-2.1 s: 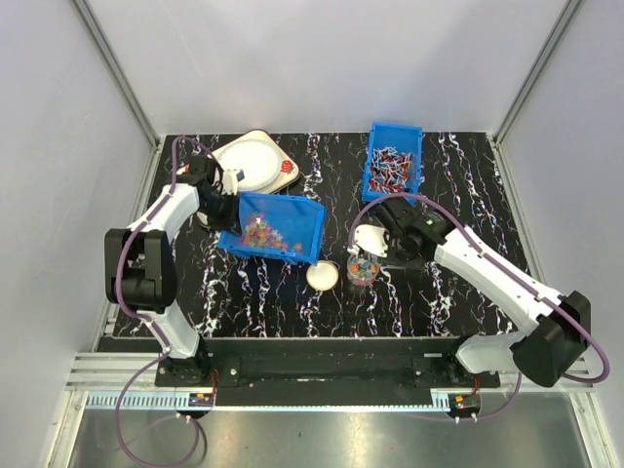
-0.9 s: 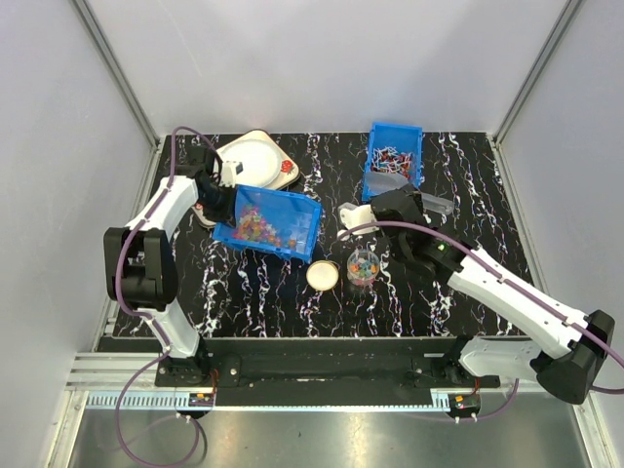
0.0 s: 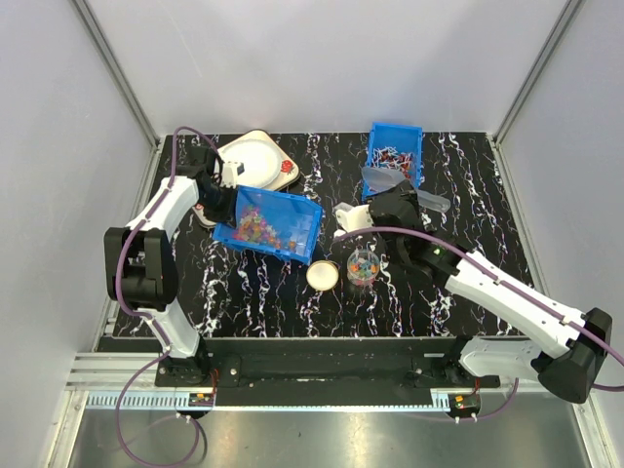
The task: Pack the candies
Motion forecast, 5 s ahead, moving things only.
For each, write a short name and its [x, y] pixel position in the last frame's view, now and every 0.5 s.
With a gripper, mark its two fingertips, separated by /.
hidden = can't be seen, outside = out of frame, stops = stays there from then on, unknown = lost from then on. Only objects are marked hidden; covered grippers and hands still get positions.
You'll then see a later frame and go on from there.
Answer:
blue bin of colorful star candies: [269, 224] [270, 228] [270, 235] [271, 243] [273, 244] [280, 247] [284, 248] [285, 248] [285, 249] [285, 250] [282, 254]
clear plastic scoop: [403, 187] [375, 192] [341, 207] [317, 225] [316, 229] [309, 242] [297, 249] [290, 250] [289, 251] stops
robot's left gripper: [235, 226]/[235, 226] [236, 230]/[236, 231] [237, 234]/[238, 235] [245, 241]/[246, 241] [243, 243]/[243, 243] [251, 240]/[251, 240] [254, 242]/[254, 242] [254, 242]/[255, 243] [255, 243]/[255, 243] stops
robot's right gripper: [406, 189]/[405, 181] [376, 184]/[377, 176] [342, 214]/[342, 206] [333, 228]/[334, 219] [333, 228]/[334, 220] [337, 238]/[336, 230] [341, 243]/[340, 235] [333, 242]/[330, 234] [327, 250]/[325, 244] [316, 258]/[313, 251] [304, 262]/[302, 255]

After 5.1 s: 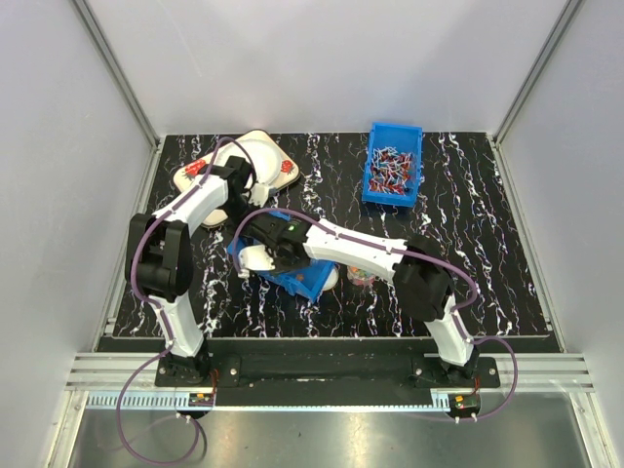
blue bin of colorful star candies: [282, 254] [281, 254] [283, 254] [284, 252] [284, 247] [282, 240] [280, 234] stops
clear plastic scoop: [287, 254] [287, 255] [291, 255] [296, 250] [318, 250] [353, 253] [377, 258] [380, 266] stops
robot's right gripper: [302, 262]/[300, 255] [297, 265]/[297, 258] [300, 266]/[301, 259] [305, 257]/[306, 250] [321, 243]/[323, 235] [366, 241]/[368, 234] [392, 268]/[395, 261] [407, 275]/[410, 268] [413, 268]/[416, 261] [411, 269]/[412, 262] [409, 263]/[410, 256]

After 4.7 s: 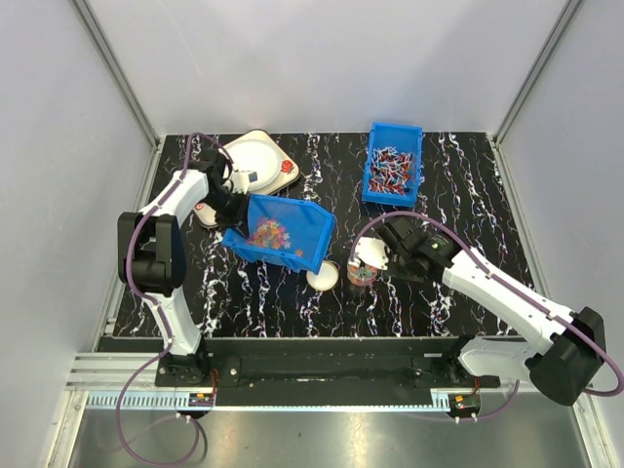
blue bin of colorful star candies: [279, 232] [279, 232] [279, 232] [278, 232] [277, 231] [277, 231] [278, 231] [278, 238] [275, 244] [273, 244] [280, 244]
clear plastic scoop: [382, 269] [382, 265] [381, 256] [376, 251] [368, 247] [370, 245] [378, 244] [382, 243] [375, 242] [360, 240] [310, 246]
robot's left gripper: [247, 236]/[248, 236] [247, 236]/[248, 236] [248, 235]/[248, 235] [248, 235]/[248, 235] [248, 235]/[249, 235] [248, 235]/[249, 235] [248, 235]/[249, 235] [249, 244]/[250, 244] [249, 254]/[249, 254] [241, 245]/[241, 246] [251, 244]/[252, 244]
robot's right gripper: [411, 269]/[412, 261] [407, 261]/[408, 254] [398, 245]/[399, 237] [382, 243]/[383, 236] [365, 244]/[367, 237] [362, 245]/[364, 237] [383, 234]/[385, 227] [382, 232]/[384, 224] [379, 234]/[381, 226] [358, 229]/[359, 220] [335, 242]/[334, 234]

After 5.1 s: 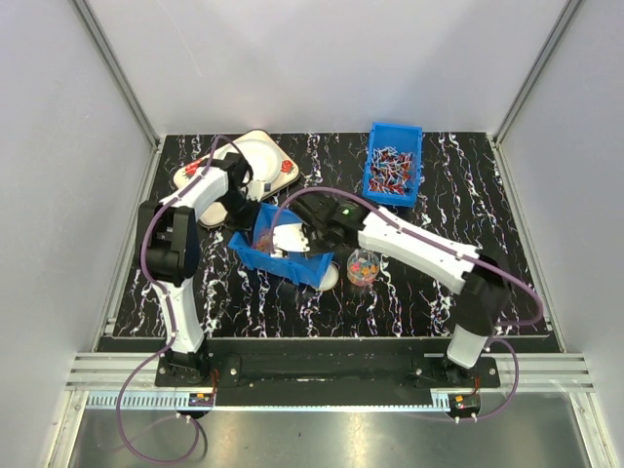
clear plastic scoop: [302, 246] [293, 246] [290, 247] [288, 249] [289, 249] [289, 244] [293, 238] [330, 232] [374, 253] [383, 264] [383, 267]
robot's right gripper: [331, 243]/[330, 235] [320, 244]/[317, 237] [310, 250]/[307, 244] [298, 254]/[296, 248] [295, 259]/[294, 253] [295, 253]/[295, 247] [302, 242]/[302, 236] [335, 233]/[336, 226] [382, 260]/[384, 253] [409, 266]/[410, 259] [412, 266]/[412, 258]

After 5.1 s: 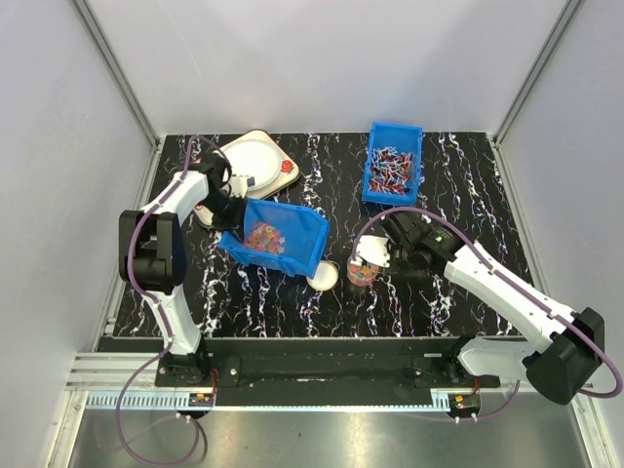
blue bin of colorful star candies: [275, 237] [275, 237] [275, 237] [275, 237] [275, 236] [274, 236] [273, 235] [273, 235] [272, 252] [268, 272] [272, 280]
clear plastic scoop: [383, 267] [383, 266] [382, 266] [379, 263] [373, 260] [367, 257] [364, 255] [370, 255] [369, 243] [363, 234] [354, 246]
robot's left gripper: [242, 240]/[243, 240] [243, 240]/[243, 240] [243, 240]/[244, 240] [243, 240]/[244, 240] [244, 239]/[244, 239] [246, 237]/[246, 238] [244, 237]/[245, 237] [245, 237]/[245, 237] [243, 238]/[244, 238] [250, 247]/[251, 248] [256, 253]/[256, 254]
robot's right gripper: [411, 266]/[412, 258] [410, 263]/[410, 255] [405, 258]/[406, 250] [390, 248]/[390, 240] [377, 243]/[377, 235] [369, 251]/[369, 243] [357, 254]/[358, 247] [367, 250]/[368, 242] [374, 243]/[375, 235] [372, 235]/[373, 227] [365, 249]/[366, 240]

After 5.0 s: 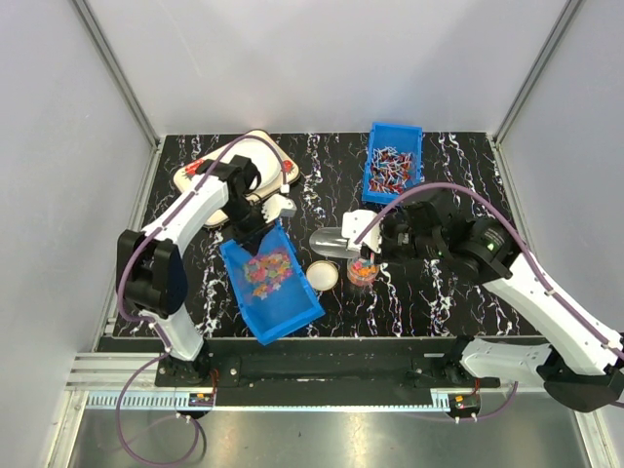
blue bin of colorful star candies: [271, 282] [282, 266] [281, 246] [283, 240] [277, 234] [271, 229] [267, 224] stops
clear plastic scoop: [356, 246] [335, 247] [311, 237] [298, 230] [291, 233] [318, 238] [359, 245] [364, 245] [353, 239] [349, 224] [333, 212]
robot's left gripper: [256, 254]/[256, 254] [254, 251]/[255, 252] [249, 242]/[250, 242] [249, 240]/[250, 240] [245, 236]/[246, 237] [238, 235]/[239, 235] stops
robot's right gripper: [366, 249]/[367, 240] [348, 249]/[348, 240] [328, 239]/[327, 232] [313, 231]/[313, 224] [307, 232]/[307, 225] [317, 232]/[317, 224] [367, 246]/[366, 238] [376, 258]/[376, 251] [356, 245]/[356, 237] [351, 239]/[352, 231] [342, 209]/[342, 201]

